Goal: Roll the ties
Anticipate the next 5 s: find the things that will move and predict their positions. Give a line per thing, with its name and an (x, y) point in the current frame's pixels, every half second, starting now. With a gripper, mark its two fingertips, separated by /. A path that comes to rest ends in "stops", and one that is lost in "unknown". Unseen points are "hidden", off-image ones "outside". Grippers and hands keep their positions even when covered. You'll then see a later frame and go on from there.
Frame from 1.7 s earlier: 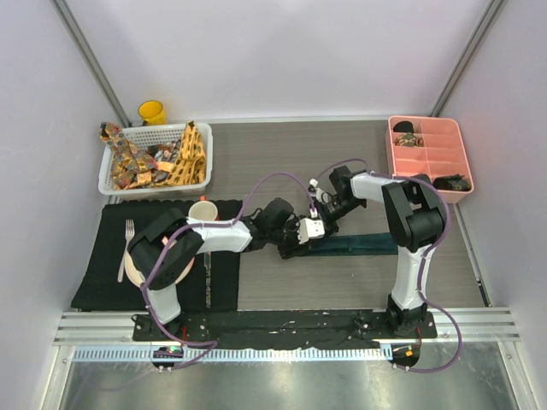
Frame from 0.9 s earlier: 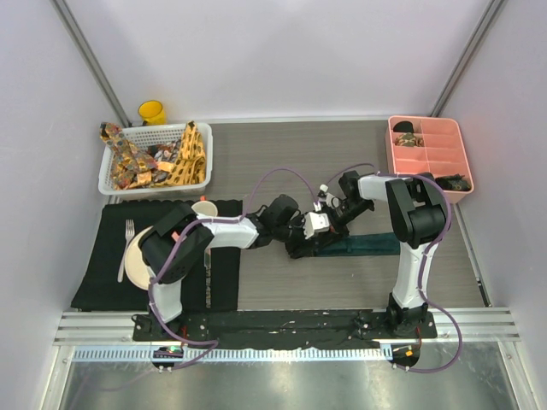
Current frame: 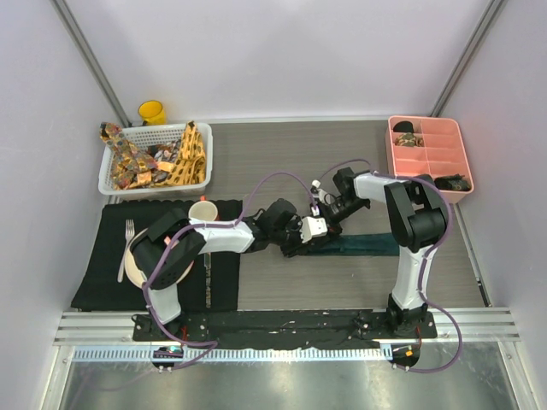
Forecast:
robot's left gripper: (302, 240)/(305, 251) (301, 237)/(305, 256) (309, 234)/(313, 254) (304, 226)/(300, 252) (319, 229)/(313, 253) (315, 242)/(314, 250) (307, 247)/(307, 255) (303, 242)/(304, 249) (300, 240)/(303, 251) stops
robot's right gripper: (307, 244)/(312, 246) (317, 249)/(318, 249) (319, 248)/(320, 248) (320, 248)/(320, 248) (319, 248)/(319, 248) (319, 248)/(319, 248) (319, 244)/(320, 244) (320, 244)/(321, 245) (315, 241)/(320, 243) (304, 239)/(310, 242) (311, 242)/(312, 242)

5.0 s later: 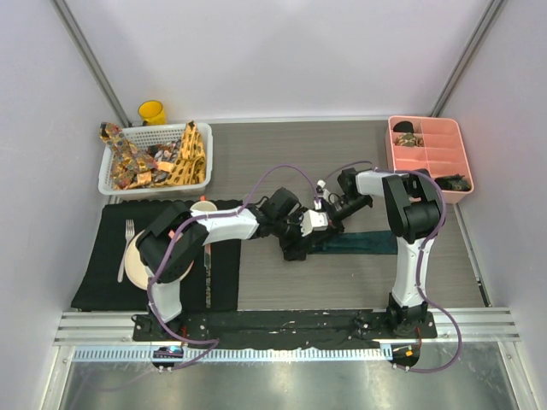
dark green tie: (352, 243) (352, 243) (351, 245) (348, 244) (345, 246) (343, 251) (343, 248) (343, 246) (343, 247) (344, 249) (341, 246)
robot's left gripper: (301, 236)/(305, 258) (301, 211)/(309, 238) (301, 222)/(306, 249) (301, 236)/(303, 255) (299, 243)/(301, 253) (298, 237)/(300, 247) (294, 240)/(296, 250) (294, 239)/(297, 250) (293, 238)/(297, 251) (293, 232)/(300, 253) (302, 241)/(305, 253)
robot's right gripper: (311, 242)/(312, 242) (317, 245)/(318, 245) (314, 246)/(314, 246) (307, 246)/(307, 246) (310, 239)/(313, 240) (317, 243)/(318, 244) (315, 230)/(317, 230) (301, 236)/(308, 239) (299, 240)/(300, 241) (308, 245)/(309, 245) (309, 246)/(309, 246)

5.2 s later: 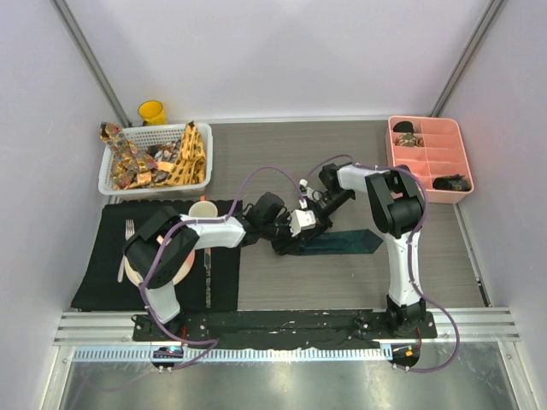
robot's left gripper: (296, 240)/(298, 251) (294, 238)/(297, 249) (295, 237)/(298, 250) (295, 232)/(299, 254) (305, 232)/(306, 254) (297, 242)/(298, 252) (297, 241)/(298, 252) (299, 235)/(302, 255) (305, 239)/(307, 249) (298, 239)/(300, 250) (298, 236)/(301, 250)
robot's right gripper: (303, 241)/(304, 241) (307, 233)/(313, 236) (302, 241)/(303, 241) (310, 246)/(310, 246) (312, 245)/(312, 245) (309, 240)/(315, 242) (304, 240)/(308, 241) (312, 241)/(312, 241) (313, 242)/(313, 242) (305, 231)/(310, 233) (304, 240)/(306, 242)

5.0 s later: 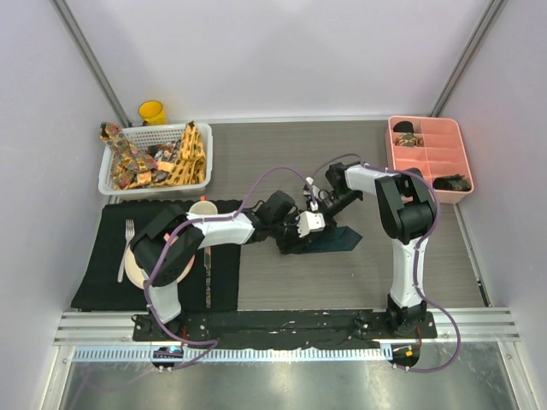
robot's left gripper: (298, 236)/(301, 250) (297, 230)/(302, 254) (307, 223)/(307, 249) (311, 232)/(307, 253) (305, 241)/(304, 250) (302, 239)/(303, 248) (299, 235)/(301, 244) (298, 234)/(300, 247) (298, 234)/(301, 247) (299, 234)/(301, 248) (298, 230)/(302, 250)
robot's right gripper: (304, 241)/(305, 241) (315, 246)/(315, 246) (315, 244)/(315, 244) (315, 243)/(315, 243) (317, 237)/(320, 238) (321, 242)/(323, 242) (322, 246)/(324, 247) (312, 235)/(319, 239) (300, 231)/(307, 235) (304, 236)/(307, 239) (312, 244)/(312, 244)

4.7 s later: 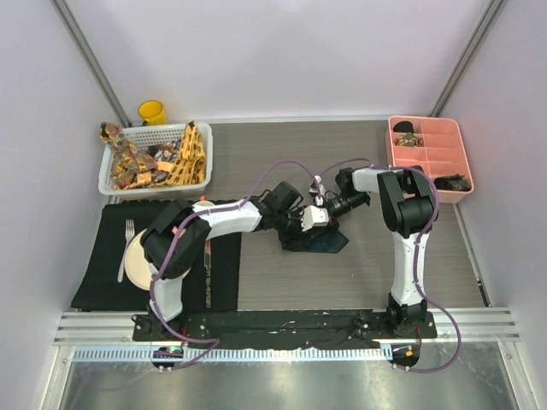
robot's left gripper: (299, 234)/(301, 248) (298, 228)/(303, 249) (299, 217)/(302, 245) (289, 207)/(296, 235) (297, 220)/(305, 243) (301, 236)/(303, 245) (299, 236)/(301, 245) (300, 236)/(302, 245) (300, 236)/(302, 247) (300, 234)/(302, 250) (304, 231)/(307, 251)
robot's right gripper: (306, 238)/(307, 238) (313, 244)/(313, 244) (315, 244)/(315, 244) (312, 245)/(312, 245) (309, 242)/(309, 242) (309, 240)/(309, 240) (310, 222)/(316, 222) (304, 231)/(312, 234) (304, 235)/(312, 238) (309, 238)/(309, 238) (314, 242)/(315, 242)

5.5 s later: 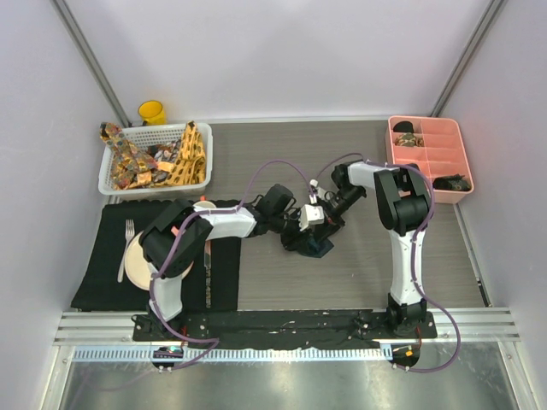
dark green tie: (312, 243) (309, 241) (307, 241) (305, 241) (305, 241) (304, 241) (304, 242) (302, 242) (300, 239) (316, 219) (377, 158)
robot's left gripper: (307, 238)/(309, 249) (300, 236)/(302, 246) (300, 236)/(302, 246) (301, 236)/(302, 246) (301, 236)/(302, 246) (301, 236)/(302, 246) (288, 232)/(293, 255) (293, 231)/(298, 258) (299, 239)/(301, 251) (287, 226)/(291, 255) (270, 214)/(279, 240)
robot's right gripper: (315, 242)/(315, 242) (315, 220)/(323, 222) (312, 236)/(328, 248) (304, 226)/(313, 234) (306, 236)/(314, 244) (306, 234)/(311, 239) (310, 239)/(310, 239) (306, 242)/(307, 242) (304, 237)/(304, 238) (321, 216)/(322, 216) (393, 155)/(394, 154)

